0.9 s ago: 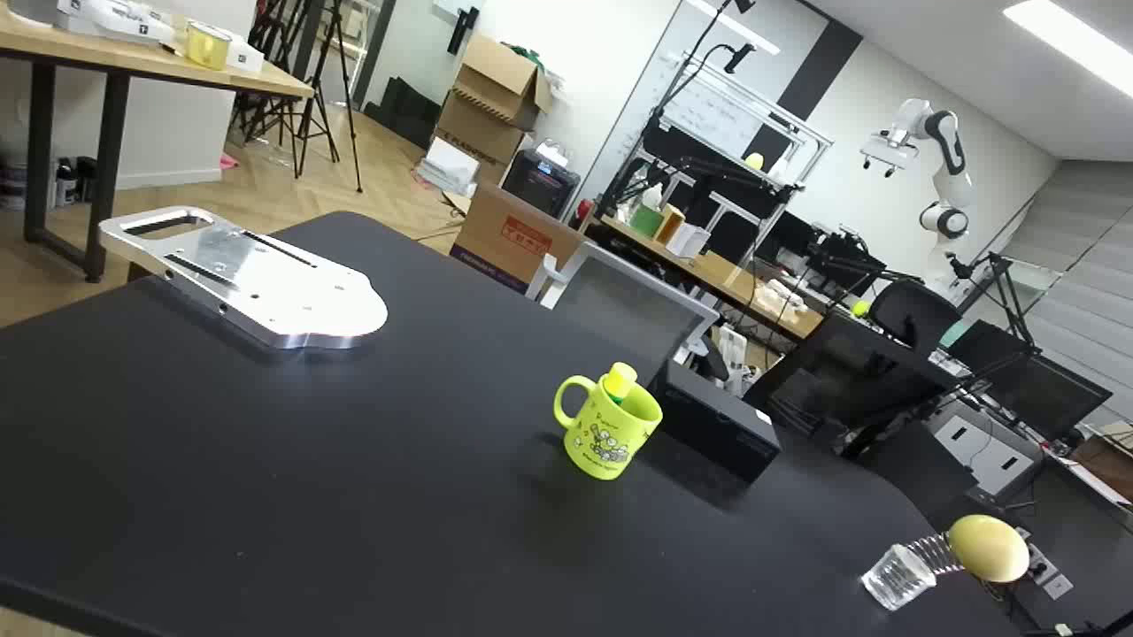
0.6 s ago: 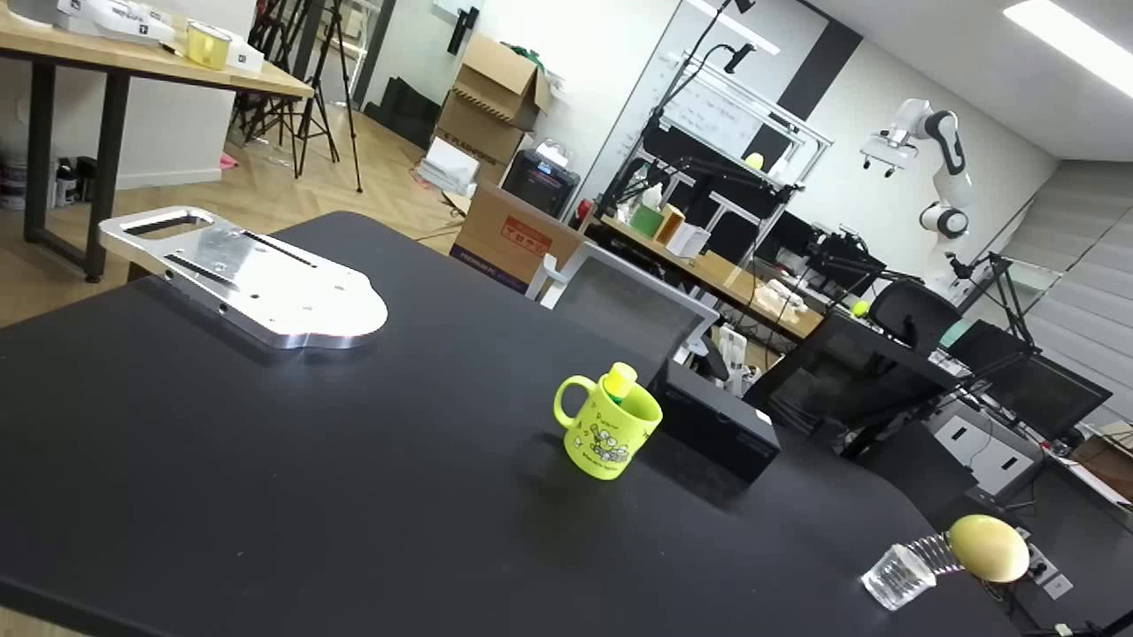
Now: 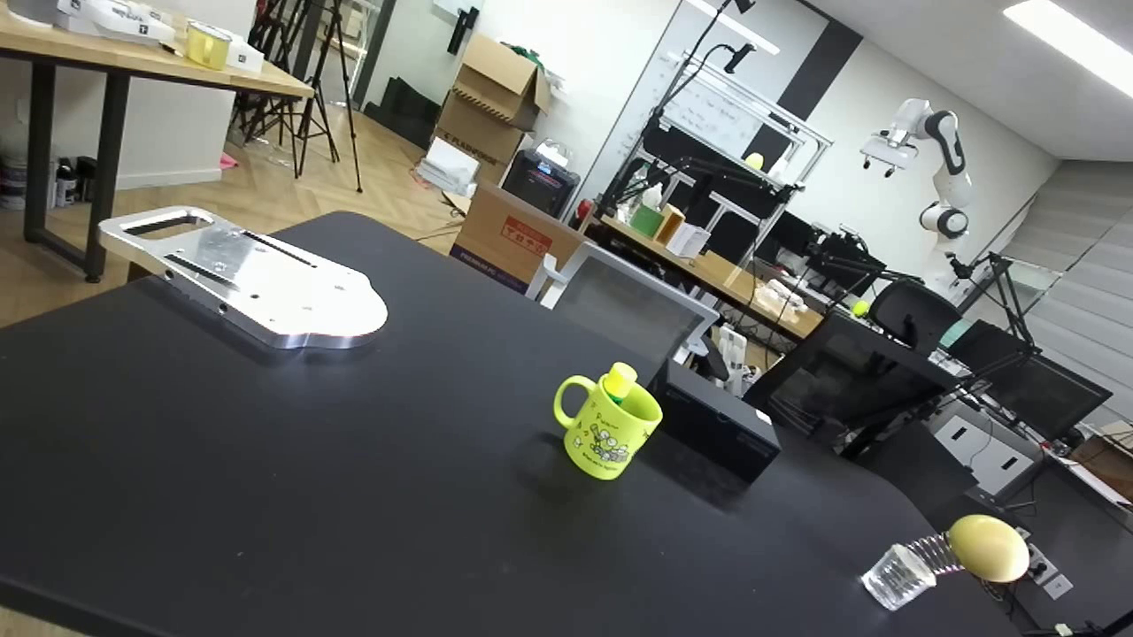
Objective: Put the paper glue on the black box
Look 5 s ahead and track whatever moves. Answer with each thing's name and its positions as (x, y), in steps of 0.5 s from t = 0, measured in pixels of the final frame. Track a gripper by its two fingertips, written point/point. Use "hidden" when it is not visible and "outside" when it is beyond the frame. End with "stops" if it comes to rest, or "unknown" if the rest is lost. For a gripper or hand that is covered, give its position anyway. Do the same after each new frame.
gripper: outside outside outside outside outside (1117, 484)/(1102, 519) (1102, 478)/(1087, 512) (1045, 446)/(1021, 473) (894, 364)/(863, 377) (783, 324)/(748, 330) (760, 325)/(725, 329)

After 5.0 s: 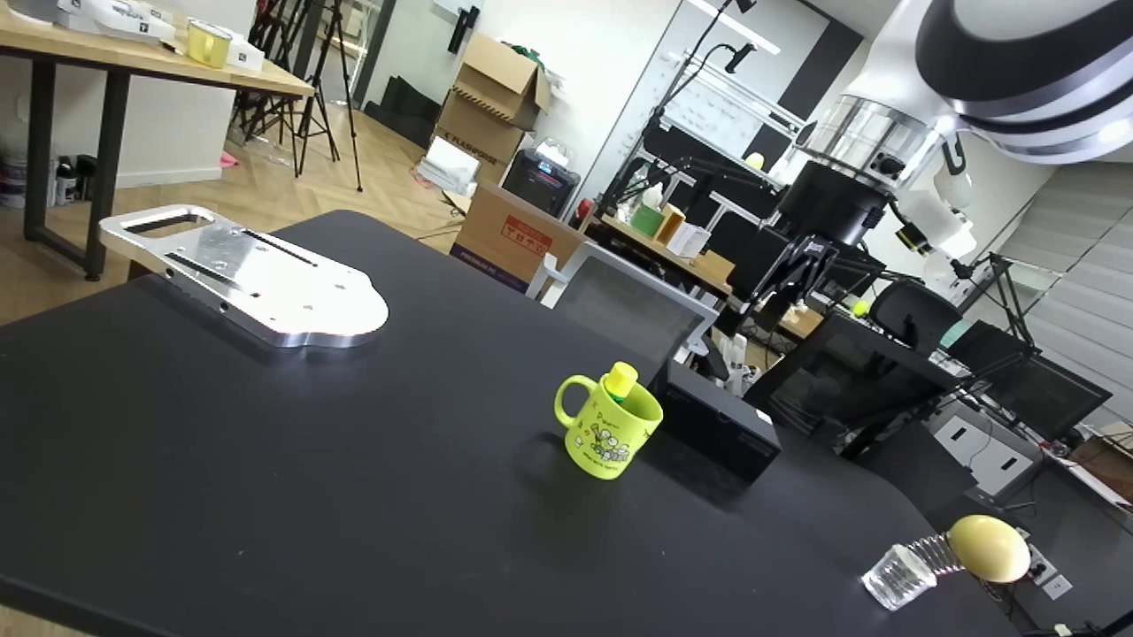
green and yellow glue stick: (604, 405) (604, 405) (604, 405) (604, 405) (604, 405) (605, 405) (646, 353) (740, 350) (831, 359) (836, 383) (806, 389)
gripper: (760, 325)/(725, 329) (756, 329)/(720, 333) (718, 329)/(682, 331) (666, 346)/(630, 348) (634, 370)/(601, 373) (627, 377)/(612, 378) (662, 323)/(648, 324) (761, 292)/(751, 292) (855, 333)/(850, 336) (854, 357)/(850, 360) (823, 364)/(818, 367)

